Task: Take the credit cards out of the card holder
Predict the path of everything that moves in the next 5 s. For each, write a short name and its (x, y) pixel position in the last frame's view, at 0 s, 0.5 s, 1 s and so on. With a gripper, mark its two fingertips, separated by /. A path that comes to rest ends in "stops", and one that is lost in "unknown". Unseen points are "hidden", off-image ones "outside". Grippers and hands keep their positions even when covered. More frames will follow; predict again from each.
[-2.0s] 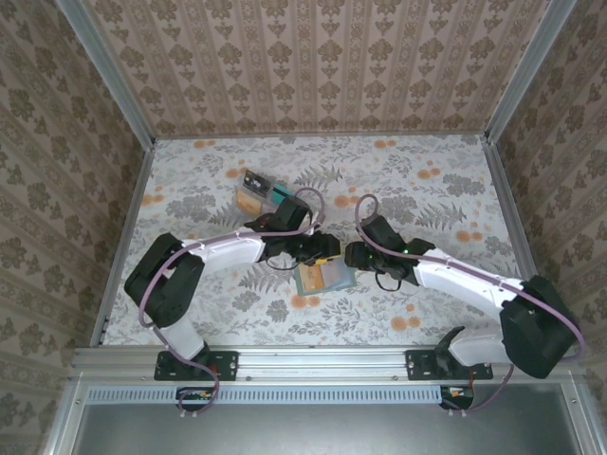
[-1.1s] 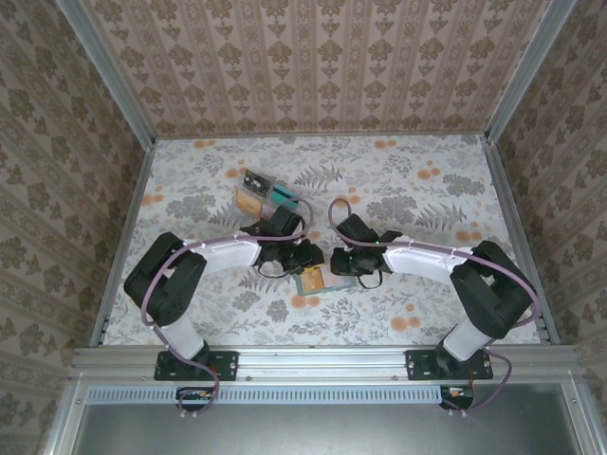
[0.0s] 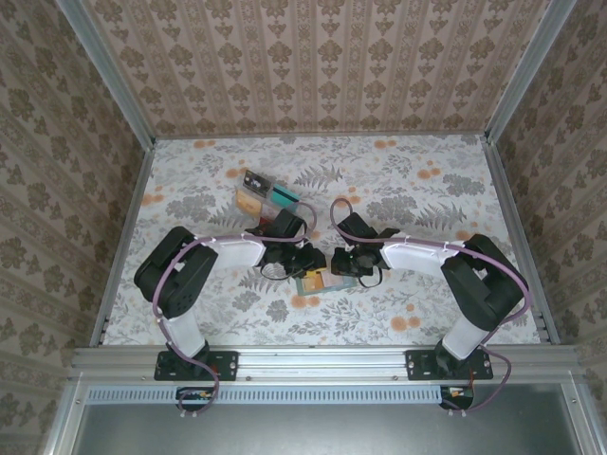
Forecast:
pale pink card: (330, 273) (330, 272) (314, 262) (300, 237) (289, 201) (285, 196) (281, 202) (267, 205) (270, 211) (273, 217) (274, 220)
robot's left gripper: (319, 271)/(325, 268) (322, 270)/(325, 268) (314, 266)/(314, 266) (289, 234)/(290, 234) (282, 200)/(282, 200) (277, 194)/(277, 194) (249, 222)/(261, 206) (217, 248)/(237, 226) (217, 252)/(237, 230) stops
robot's right gripper: (336, 269)/(343, 270) (336, 269)/(342, 270) (335, 268)/(342, 269) (319, 237)/(335, 240) (297, 197)/(306, 206) (294, 194)/(295, 197) (297, 209)/(298, 209) (278, 205)/(278, 205) (278, 212)/(279, 212) (279, 213)/(279, 213) (277, 214)/(283, 208)

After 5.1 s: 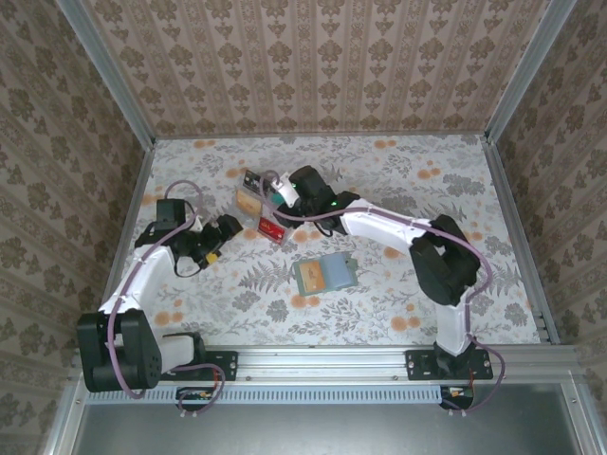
orange card: (312, 277) (312, 277) (312, 277) (312, 277) (312, 277) (312, 276) (315, 275) (317, 275) (316, 276) (321, 274) (331, 267)
robot's left gripper: (220, 252)/(240, 231) (237, 254)/(260, 237) (255, 257)/(280, 243) (286, 268)/(301, 261) (297, 271)/(303, 269) (298, 273)/(301, 272) (298, 274)/(301, 272) (297, 273)/(301, 272) (297, 274)/(301, 272) (297, 273)/(300, 272) (296, 267)/(300, 265)
robot's right gripper: (278, 213)/(286, 205) (307, 245)/(323, 241) (313, 263)/(323, 265) (318, 267)/(323, 268) (318, 269)/(323, 270) (318, 269)/(322, 270) (320, 269)/(321, 269) (324, 267)/(327, 268) (319, 267)/(324, 269) (324, 267)/(325, 267) (341, 259)/(341, 259)

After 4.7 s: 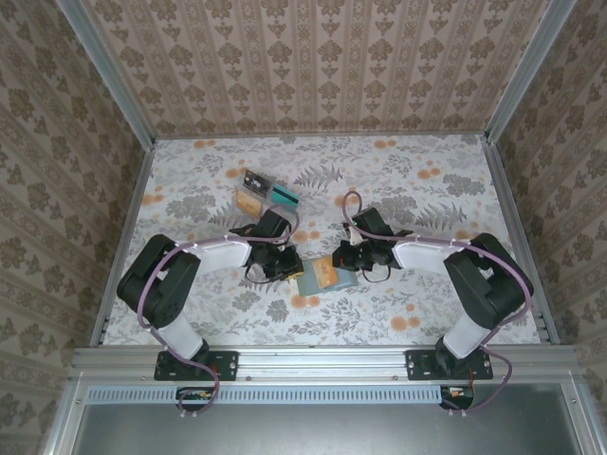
orange card: (325, 272) (335, 264) (327, 252) (321, 241) (316, 231) (312, 220) (297, 212) (274, 201) (250, 198) (245, 200) (246, 202)
robot's left gripper: (297, 273)/(300, 272) (297, 261)/(305, 258) (307, 256)/(323, 245) (315, 243)/(319, 237) (315, 231)/(315, 231) (308, 215)/(308, 215) (293, 223)/(300, 209) (229, 243)/(250, 221) (204, 261)/(226, 237) (204, 264)/(227, 241) (204, 266)/(227, 243)
robot's right gripper: (333, 263)/(334, 263) (340, 254)/(341, 254) (334, 241)/(334, 241) (330, 235)/(330, 235) (328, 231)/(333, 239) (322, 222)/(323, 226) (318, 217)/(318, 217) (291, 203)/(292, 203) (255, 199)/(255, 198) stops

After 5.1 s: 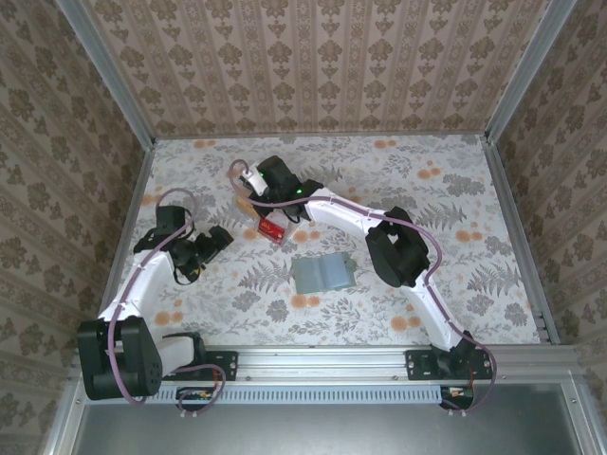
robot's left gripper: (204, 266)/(227, 243) (205, 266)/(228, 243) (206, 266)/(229, 243) (216, 263)/(240, 243) (236, 258)/(260, 240) (255, 260)/(273, 247) (286, 267)/(295, 262) (297, 270)/(303, 266) (301, 271)/(306, 268) (311, 267)/(312, 267) (281, 237)/(296, 229)
robot's right gripper: (254, 197)/(254, 197) (254, 200)/(256, 198) (252, 201)/(258, 195) (288, 228)/(307, 217) (316, 264)/(337, 260) (318, 274)/(335, 270) (323, 273)/(336, 269) (323, 273)/(336, 269) (325, 272)/(336, 269) (326, 270)/(336, 269) (337, 227)/(360, 229)

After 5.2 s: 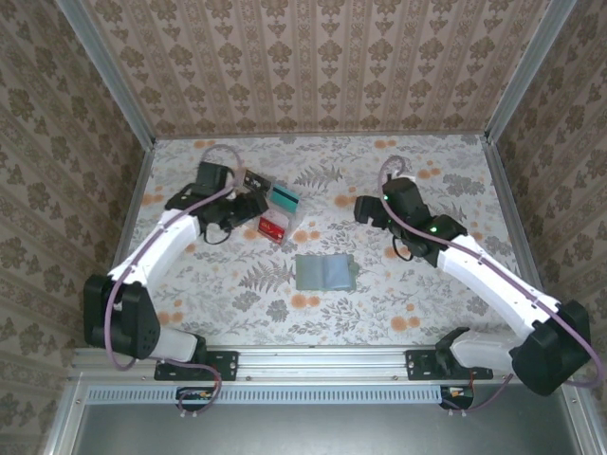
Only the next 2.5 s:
robot's left gripper: (245, 219)/(264, 209) (164, 223)/(197, 208) (163, 230)/(197, 221) (180, 215)/(214, 214) (182, 218)/(216, 218) (176, 217)/(209, 215)
robot's right gripper: (363, 204)/(397, 208) (438, 190)/(474, 205) (435, 221)/(469, 232) (414, 208)/(449, 211) (410, 211)/(443, 213) (410, 211)/(443, 213)

